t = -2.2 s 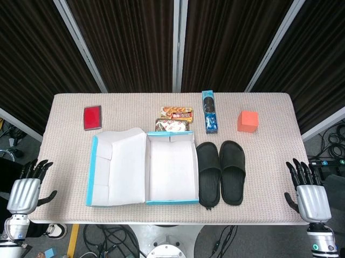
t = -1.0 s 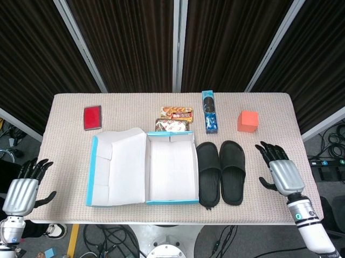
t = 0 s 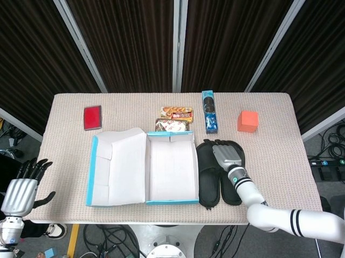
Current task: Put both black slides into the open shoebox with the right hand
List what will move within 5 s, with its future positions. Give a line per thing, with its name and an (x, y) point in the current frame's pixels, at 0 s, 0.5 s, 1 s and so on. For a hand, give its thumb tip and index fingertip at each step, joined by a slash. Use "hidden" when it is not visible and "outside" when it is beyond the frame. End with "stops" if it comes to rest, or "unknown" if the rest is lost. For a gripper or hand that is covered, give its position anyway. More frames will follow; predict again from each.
black slide sandal: (209, 175) (209, 175) (209, 175) (208, 176) (210, 174) (215, 170) (207, 166) (181, 165) (162, 165) (153, 167) (152, 167)
right robot hand: (209, 170)/(204, 140) (210, 169)/(206, 141) (206, 168)/(200, 143) (206, 167)/(201, 147) (208, 165)/(204, 147) (216, 162)/(211, 141) (211, 160)/(205, 138) (187, 159)/(179, 140) (168, 159)/(159, 140) (159, 160)/(151, 141) (158, 161)/(151, 142)

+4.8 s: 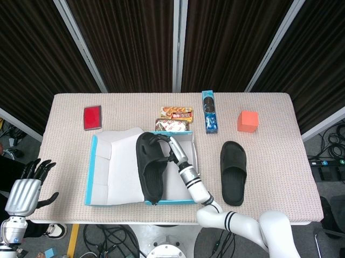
right robot hand: (157, 161)/(150, 142) (160, 161)/(152, 142) (162, 163)/(153, 144) (161, 165)/(152, 140) (158, 167)/(152, 134) (154, 175)/(149, 137) (159, 193)/(149, 151) (156, 198)/(148, 160) (161, 202)/(149, 166) (162, 198)/(148, 157) (193, 173)/(186, 139)

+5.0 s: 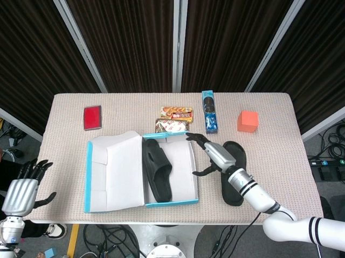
black slide sandal: (233, 173) (233, 173) (233, 173) (233, 173) (233, 177) (233, 174) (230, 162) (217, 153) (196, 162) (183, 166) (178, 165)
left robot hand: (56, 192)/(53, 163) (26, 189)/(19, 161) (46, 194)/(42, 165) (48, 194)/(44, 165) (49, 194)/(45, 165) (50, 194)/(46, 165) (47, 193)/(43, 164) (43, 191)/(39, 162) (40, 189)/(35, 160) stops
right robot hand: (193, 173)/(186, 139) (236, 172)/(233, 138) (238, 172)/(234, 141) (234, 170)/(228, 144) (234, 170)/(229, 149) (236, 167)/(231, 148) (235, 158)/(231, 135) (227, 152)/(222, 125) (208, 159)/(199, 134) (194, 162)/(184, 138) (189, 160)/(177, 137)

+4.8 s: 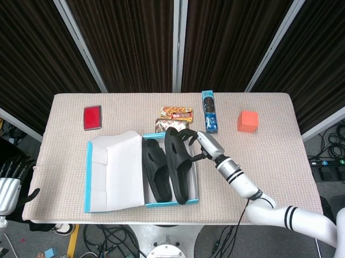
black slide sandal: (178, 164) (176, 165) (179, 168) (181, 168) (182, 171) stops
right robot hand: (190, 160)/(178, 137) (188, 161)/(175, 137) (187, 164)/(176, 141) (189, 164)/(179, 140) (190, 167)/(176, 133) (187, 169)/(174, 133) (175, 180)/(165, 144) (173, 182)/(163, 146) (185, 173)/(176, 135) (257, 167)/(252, 138) (280, 199)/(277, 167)

